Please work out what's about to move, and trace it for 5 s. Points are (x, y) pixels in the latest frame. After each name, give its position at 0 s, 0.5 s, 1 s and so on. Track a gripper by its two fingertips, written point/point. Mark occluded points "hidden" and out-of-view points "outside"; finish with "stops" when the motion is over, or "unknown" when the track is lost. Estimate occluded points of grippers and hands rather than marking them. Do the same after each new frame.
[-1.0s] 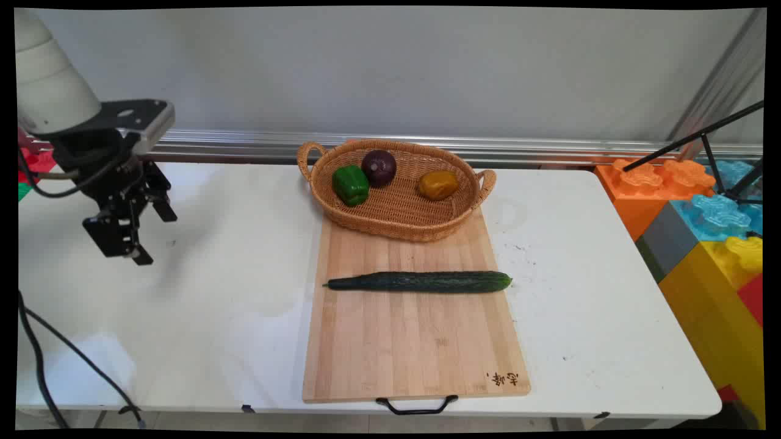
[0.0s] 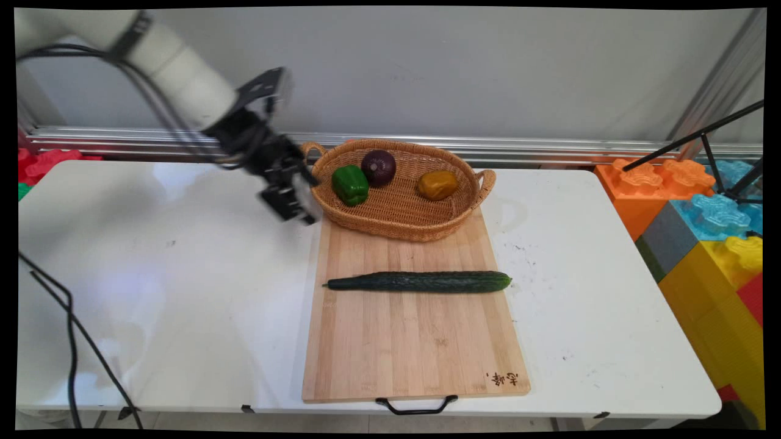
yellow potato: (438, 184) (438, 184) (438, 184) (438, 184) (438, 184) (437, 183) (434, 179) (429, 170) (419, 196) (416, 251) (419, 289)
robot gripper: (310, 221)/(316, 184) (365, 198)/(385, 187) (404, 176)/(417, 174) (431, 191)/(426, 170) (441, 196)/(435, 172) (445, 195)/(440, 172) (443, 190)/(440, 172) (439, 180)/(437, 162) (430, 205)/(428, 186) (425, 263)/(424, 241) (426, 304)/(425, 279)

